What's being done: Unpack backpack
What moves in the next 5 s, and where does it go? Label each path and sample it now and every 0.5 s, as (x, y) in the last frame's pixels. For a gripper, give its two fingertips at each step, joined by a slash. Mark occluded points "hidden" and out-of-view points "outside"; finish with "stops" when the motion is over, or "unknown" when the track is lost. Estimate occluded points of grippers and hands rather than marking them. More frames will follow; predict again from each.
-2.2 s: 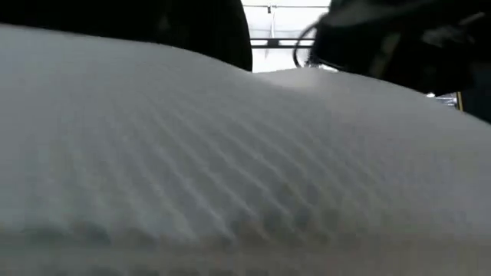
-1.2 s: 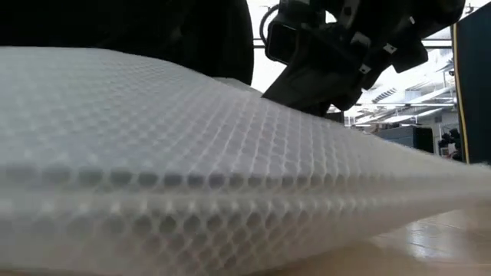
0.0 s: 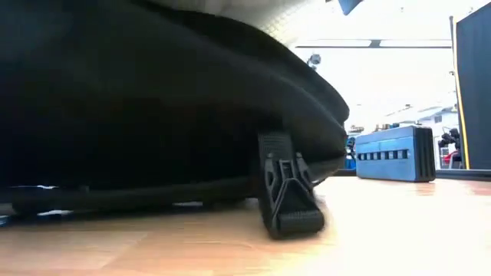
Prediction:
white mesh pouch with yellow trim: (215, 4) (222, 12) (190, 17) (209, 31) (238, 47) (246, 61) (210, 48) (146, 15) hidden hidden hidden
black backpack: (150, 107) (161, 115) (221, 115) (248, 120) (249, 124) (249, 129) (239, 113) (214, 72) (192, 41) (166, 59) (170, 74)
robot's right gripper: (170, 20)/(171, 20) (190, 17)/(195, 35) outside outside outside outside outside outside outside outside outside

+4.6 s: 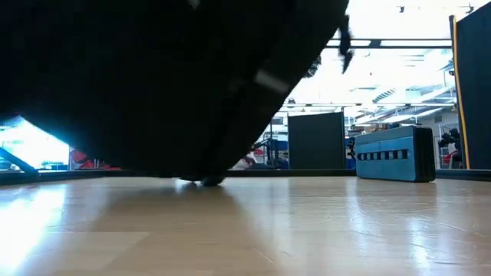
white mesh pouch with yellow trim: hidden hidden hidden (186, 90) (179, 100) (173, 108) (173, 109) (173, 109) (173, 109) (177, 104) (189, 91)
black backpack: (161, 65) (173, 77) (198, 92) (219, 104) (221, 108) (222, 111) (222, 112) (222, 112) (222, 112) (224, 110) (226, 107)
blue and black tool case: (395, 153) (395, 153) (395, 153) (395, 153) (395, 153) (395, 153) (395, 153) (394, 153) (389, 146) (388, 98) (354, 58)
robot's left gripper: outside outside outside outside (168, 3)/(168, 3) (171, 6)/(171, 6) (170, 6)/(170, 6) (170, 6)/(170, 6) (170, 4)/(170, 4) (171, 0)/(171, 0) outside
robot's right gripper: outside outside outside (328, 121)/(324, 122) outside (364, 41)/(372, 41) (393, 105)/(410, 105) (386, 141)/(406, 140) (392, 170)/(402, 170) (365, 105)/(371, 113) outside/(376, 17)

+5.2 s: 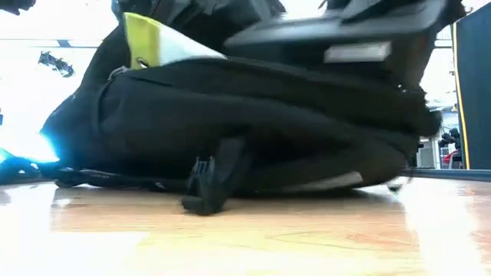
white mesh pouch with yellow trim: (196, 84) (223, 87) (222, 88) (210, 90) (194, 93) (178, 101) (171, 114) (165, 126) (161, 134) (161, 134) (176, 146)
black backpack: (226, 106) (204, 110) (198, 113) (199, 113) (199, 115) (203, 118) (210, 123) (218, 128) (222, 131) (222, 132) (250, 134)
blue and black tool case: (330, 50) (289, 77) (288, 93) (297, 93) (295, 99) (298, 108) (304, 111) (311, 113) (319, 116) (320, 117) (311, 122)
robot's left gripper: outside outside outside outside outside outside outside (189, 10)/outside outside (27, 129)/outside (120, 152)/(106, 152)
robot's right gripper: (346, 25)/(343, 60) (252, 58)/(255, 85) (248, 74)/(258, 120) (266, 45)/(272, 90) (292, 72)/(297, 106) (285, 35)/(284, 56) outside outside (236, 68)/(241, 72) (220, 60)/(229, 66) (221, 59)/(228, 66)

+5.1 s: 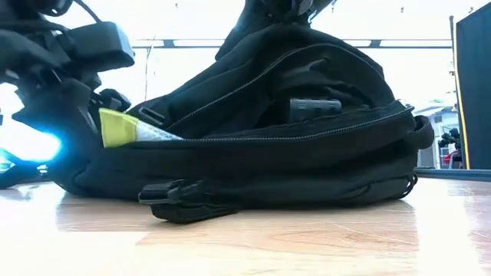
white mesh pouch with yellow trim: (180, 150) (198, 154) (181, 151) (199, 151) (201, 155) (205, 155) (210, 158) (234, 163) (257, 163) (295, 163) (298, 163)
black backpack: (257, 134) (271, 136) (266, 136) (272, 146) (270, 147) (274, 146) (283, 145) (318, 142) (345, 140) (361, 143) (357, 142)
blue and black tool case: (308, 123) (327, 125) (309, 124) (318, 133) (313, 138) (323, 136) (331, 134) (363, 129) (409, 119) (435, 125) (426, 129)
robot's left gripper: (123, 159)/(110, 160) (132, 194)/(122, 198) (132, 146)/(132, 146) (138, 85)/(138, 85) (137, 144)/(136, 144) (141, 148)/(139, 147) (153, 164)/(150, 154) (183, 176)/(180, 168) (197, 180)/(193, 179) (186, 173)/(186, 173) (162, 141)/(162, 141)
robot's right gripper: (221, 59)/(228, 66) (221, 60)/(229, 67) (233, 82)/(239, 87) (245, 122)/(253, 123) (245, 122)/(251, 124) (245, 121)/(250, 124) (239, 118)/(244, 123) (238, 119)/(242, 124) (246, 135)/(250, 138) (254, 145)/(257, 146) (255, 148)/(258, 149)

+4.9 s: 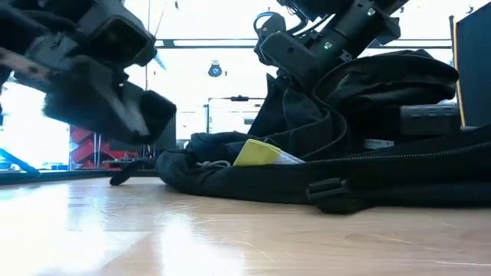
white mesh pouch with yellow trim: (298, 163) (298, 163) (298, 163) (299, 163) (298, 161) (292, 153) (296, 146) (302, 140) stops
black backpack: (357, 142) (357, 142) (357, 142) (357, 142) (357, 141) (354, 138) (354, 133) (356, 130) stops
blue and black tool case: (426, 129) (427, 129) (428, 130) (430, 130) (428, 130) (426, 128) (442, 124) (451, 123) (453, 123) (457, 123) (451, 123)
robot's left gripper: (141, 142)/(141, 142) (204, 140)/(196, 138) (218, 172)/(212, 174) (227, 178)/(221, 178) (219, 161)/(219, 161) (199, 103)/(199, 103) (211, 88)/(211, 88) (214, 82)/(214, 82) (217, 82)/(217, 82) (197, 78)/(182, 68) (203, 140)/(186, 146)
robot's right gripper: (256, 148)/(259, 149) (256, 149)/(258, 150) (255, 149)/(257, 150) (254, 147)/(255, 148) (254, 147)/(256, 148) (254, 116)/(255, 118) outside (201, 99)/(210, 116) (198, 97)/(198, 99) (200, 100)/(200, 100) (195, 89)/(195, 89)

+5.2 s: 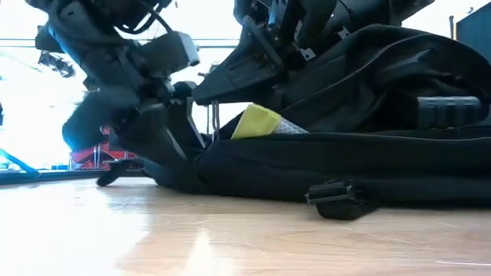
white mesh pouch with yellow trim: (299, 139) (288, 129) (300, 85) hidden hidden hidden hidden hidden hidden hidden hidden
black backpack: (357, 129) (361, 119) (364, 103) (357, 95) (347, 89) (334, 84) (330, 83) (330, 81) (308, 82) (269, 89) (259, 96)
blue and black tool case: (447, 123) (435, 110) (418, 41) hidden hidden hidden hidden hidden hidden hidden hidden
robot's left gripper: (206, 158)/(193, 171) (207, 167)/(207, 167) (211, 167)/(211, 167) (203, 173)/(203, 173) (191, 118)/(191, 118) (187, 37)/(177, 28) (211, 14)/(185, 7) (222, 38)/(216, 44) (204, 30)/(204, 30) (177, 37)/(177, 37) (170, 14)/(165, 14)
robot's right gripper: (196, 90)/(196, 90) (183, 49)/(183, 49) outside outside outside outside outside outside outside (448, 64)/(448, 64) (387, 83)/(387, 83)

